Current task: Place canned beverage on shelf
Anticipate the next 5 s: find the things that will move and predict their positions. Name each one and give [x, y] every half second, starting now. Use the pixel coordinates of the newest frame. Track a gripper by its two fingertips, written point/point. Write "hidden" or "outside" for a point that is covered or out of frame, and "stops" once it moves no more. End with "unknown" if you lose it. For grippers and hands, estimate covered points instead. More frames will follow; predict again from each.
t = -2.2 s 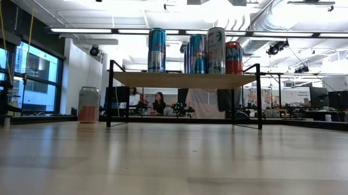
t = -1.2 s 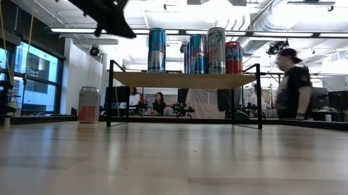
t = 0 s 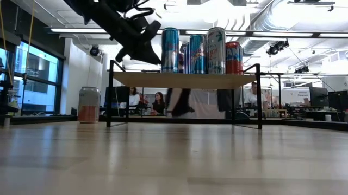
blue and silver Red Bull can: [170, 50] [181, 50] [183, 49] [184, 49] [186, 49] [189, 49] [192, 49] [200, 49] [207, 49] [207, 49] [204, 49]
robot's left gripper: [158, 63]/[158, 63] [168, 68]/[168, 68] [172, 64]/[172, 64] [169, 65]/[169, 65] [172, 58]/[172, 58] [175, 51]/[175, 51] [181, 58]/[181, 58] [187, 52]/[187, 52] [186, 52]/[186, 52] [151, 14]/[151, 14] [137, 14]/[137, 14]
robot's right gripper: outside outside [242, 1]/[242, 1] [241, 5]/[241, 5] [240, 6]/[240, 6] [240, 7]/[240, 7] [240, 8]/[240, 8] [240, 8]/[240, 8] [239, 9]/[239, 9] [228, 46]/[228, 46] [215, 54]/[215, 54]

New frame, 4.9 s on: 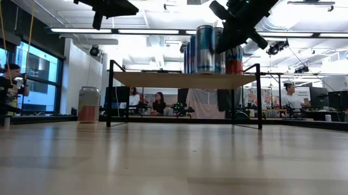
blue and silver Red Bull can: [205, 49] [200, 49] stops
robot's left gripper: [137, 13]/[137, 13] [137, 16]/[137, 16] [137, 21]/[137, 21] [165, 45]/[165, 45] [186, 51]/[186, 51] [186, 53]/[186, 53] [190, 54]/[190, 54] [187, 57]/[187, 57] [187, 57]/[187, 57] [186, 57]/[186, 57] [183, 49]/[183, 49]
robot's right gripper: [217, 53]/[217, 53] [210, 51]/[210, 51] [222, 43]/[222, 43] [220, 22]/[220, 22] [215, 45]/[215, 45] [210, 50]/[210, 50] [209, 49]/[209, 49] [207, 48]/[207, 48] [207, 48]/[207, 48] [213, 40]/[213, 40] [219, 41]/[219, 41]

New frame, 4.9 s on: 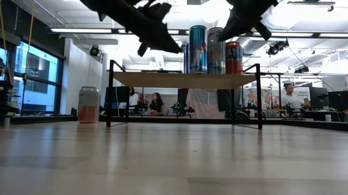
robot's left gripper: [179, 52]/[179, 52] [191, 57]/[191, 57] [193, 58]/[193, 58] [189, 51]/[189, 51] outside outside outside outside [82, 49]/[97, 47] [81, 81]/[98, 82] [79, 91]/[97, 92]
robot's right gripper: [220, 41]/[220, 41] [220, 41]/[220, 41] [219, 41]/[219, 41] [219, 41]/[219, 41] [214, 34]/[214, 34] outside outside outside outside/[200, 5] outside/[202, 10] outside/[204, 15]

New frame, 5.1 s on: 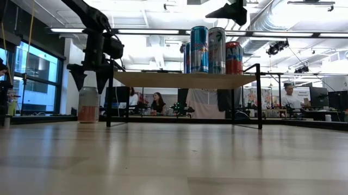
silver and orange soda can: [89, 105] [89, 105] [90, 105] [92, 105] [96, 99] [112, 70] [128, 42] [140, 21] [136, 35] [133, 48] [133, 51]
robot's left gripper: [79, 91]/[97, 92] [81, 91]/[99, 93] [75, 100]/[95, 102] [83, 102]/[103, 103] [85, 102]/[98, 103] [91, 71]/[101, 72] [110, 38]/[120, 34] [140, 21]/[146, 13] [139, 37]/[145, 31] [129, 54]/[133, 49] [132, 55]/[139, 50]
robot's right gripper: outside/[205, 16] outside/[206, 18] outside/[207, 18] outside/[207, 18] outside/[207, 18] outside/[208, 21] outside/[208, 21] outside/[208, 21] outside/[212, 26] stops

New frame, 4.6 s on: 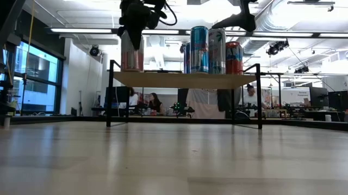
silver and orange soda can: [132, 51] [134, 51] [135, 51] [136, 51] [136, 51] [136, 51] [136, 51] [136, 51] [137, 51] [140, 50] [148, 54]
robot's left gripper: [129, 54]/[134, 50] [132, 55]/[139, 50] [133, 56]/[140, 51] [134, 56]/[140, 51] [144, 31]/[152, 22] [130, 10]/outside [122, 34]/[127, 23] [134, 51]/[138, 41] [136, 55]/[140, 47] [140, 49]/[145, 43] [142, 55]/[153, 50]
robot's right gripper: outside/[212, 27] outside/[212, 27] outside/[212, 27] outside/[212, 28] outside/[212, 28] outside/[215, 31] [204, 2]/[216, 33] [203, 5]/[217, 34] [203, 6]/[217, 35] [198, 15]/[213, 43] [199, 11]/[213, 39]

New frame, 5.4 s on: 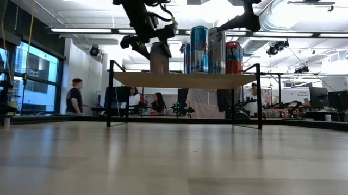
silver and orange soda can: [159, 60] [161, 59] [163, 59] [164, 59] [164, 59] [164, 59] [164, 59] [166, 59] [170, 59] [173, 59] [176, 60]
robot's left gripper: [152, 59]/[164, 57] [159, 57]/[173, 52] [157, 57]/[171, 54] [155, 57]/[174, 51] [146, 30]/[160, 26] [145, 48]/[151, 37] [163, 56]/[165, 46] [166, 57]/[167, 49] [167, 56]/[174, 49] [169, 54]/[179, 49] [171, 57]/[181, 53]
robot's right gripper: [205, 0]/[217, 30] outside/[218, 29] outside/[218, 29] outside/[218, 29] outside/[218, 29] outside/[218, 29] outside/[218, 30] [206, 1]/[219, 31] [207, 2]/[219, 31] [208, 6]/[219, 32] [209, 8]/[221, 34]

